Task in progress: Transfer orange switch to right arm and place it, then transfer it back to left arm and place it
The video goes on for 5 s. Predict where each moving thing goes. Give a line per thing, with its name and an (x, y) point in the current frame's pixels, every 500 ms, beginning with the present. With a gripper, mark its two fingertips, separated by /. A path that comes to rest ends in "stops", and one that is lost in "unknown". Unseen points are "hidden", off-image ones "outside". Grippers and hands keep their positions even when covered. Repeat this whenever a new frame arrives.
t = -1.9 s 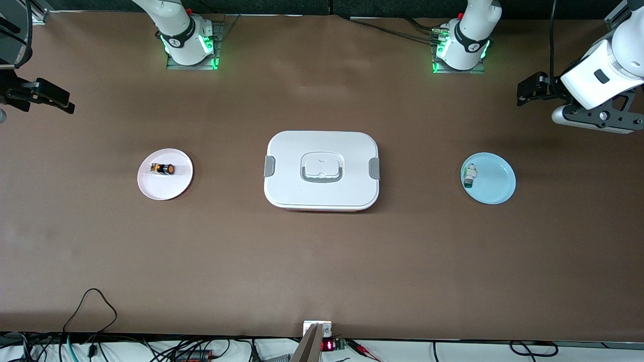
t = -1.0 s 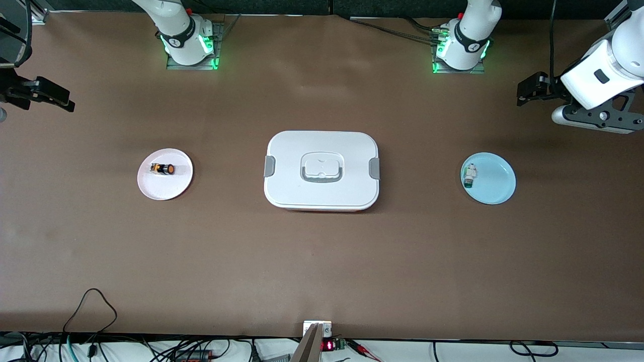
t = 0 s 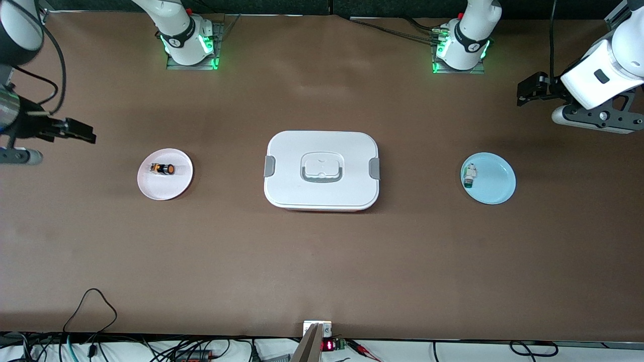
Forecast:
robot's right gripper: (54, 137)/(92, 139) (85, 170)/(118, 171) (118, 171)/(147, 173) (134, 168)/(160, 170) (149, 169)/(174, 170) (145, 169)/(170, 170) (148, 169)/(173, 170) (148, 168)/(173, 169) (149, 168)/(173, 168) (149, 168)/(173, 168) (156, 169)/(174, 169)

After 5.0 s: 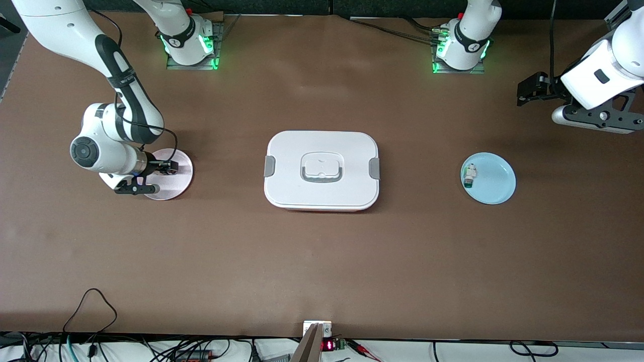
orange and black switch: (165, 169) (166, 174) (164, 161) (164, 148) (175, 143) (216, 130) (242, 128) (280, 141) (328, 140) (335, 138) (340, 136)
robot's left gripper: (520, 102)/(561, 109) (520, 102)/(561, 109) (519, 102)/(561, 109) (519, 102)/(561, 109) (518, 102)/(560, 109) (501, 99)/(540, 108) (463, 86)/(496, 101) (430, 99)/(446, 111) (423, 125)/(425, 129) (396, 142)/(394, 143) (365, 149)/(364, 148)
robot's right gripper: (155, 169)/(174, 169) (156, 176)/(175, 175) (138, 171)/(161, 167) (150, 155)/(175, 145) (165, 156)/(186, 133) (215, 150)/(225, 118) (248, 149)/(250, 114) (287, 159)/(288, 124) (333, 159)/(337, 125) (349, 152)/(354, 119) (349, 153)/(355, 120)

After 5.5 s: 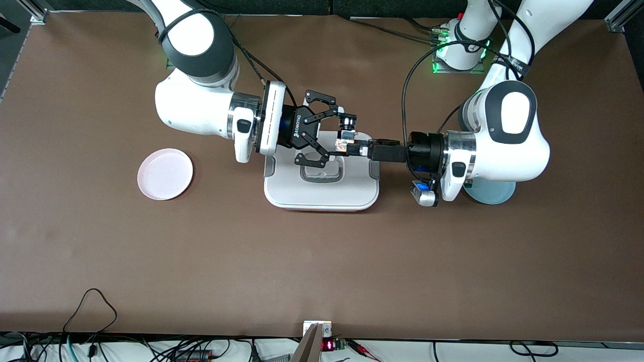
orange and black switch: (346, 135) (346, 134) (346, 134) (345, 132) (360, 126) (383, 125) (433, 135) (476, 146) (489, 158) (492, 169) (495, 179)
robot's left gripper: (347, 149)/(349, 145) (342, 147)/(344, 143) (339, 140)/(340, 138) (338, 137)/(339, 135) (342, 130)/(345, 130) (373, 126)/(378, 130) (423, 132)/(428, 140) (467, 146)/(470, 156) (500, 171)/(501, 182) (504, 176)/(505, 186) (491, 177)/(493, 186)
robot's right gripper: (349, 153)/(355, 120) (349, 153)/(355, 120) (350, 152)/(355, 118) (347, 155)/(354, 114) (345, 154)/(353, 110) (316, 165)/(327, 122) (255, 185)/(270, 147) (208, 172)/(227, 145) (148, 146)/(178, 140) (61, 134)/(103, 137) (23, 135)/(65, 143)

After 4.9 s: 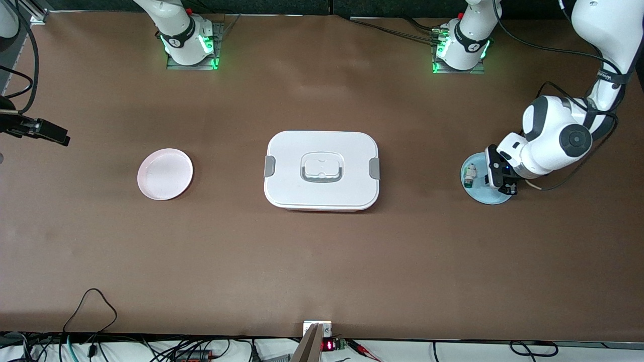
robot's left gripper: (492, 176)/(493, 185) (492, 179)/(494, 188) (490, 179)/(492, 189) (494, 172)/(502, 196) (516, 155)/(535, 180) (536, 132)/(570, 148) (549, 126)/(588, 131) (539, 119)/(581, 125) (542, 118)/(583, 122) (547, 112)/(588, 116) (548, 112)/(589, 116)
robot's right gripper: (24, 134)/(66, 141) (27, 139)/(68, 145) (35, 130)/(74, 133) (33, 128)/(72, 131) (32, 129)/(72, 132) (29, 130)/(69, 133) (27, 130)/(68, 133) (33, 126)/(73, 128) stops

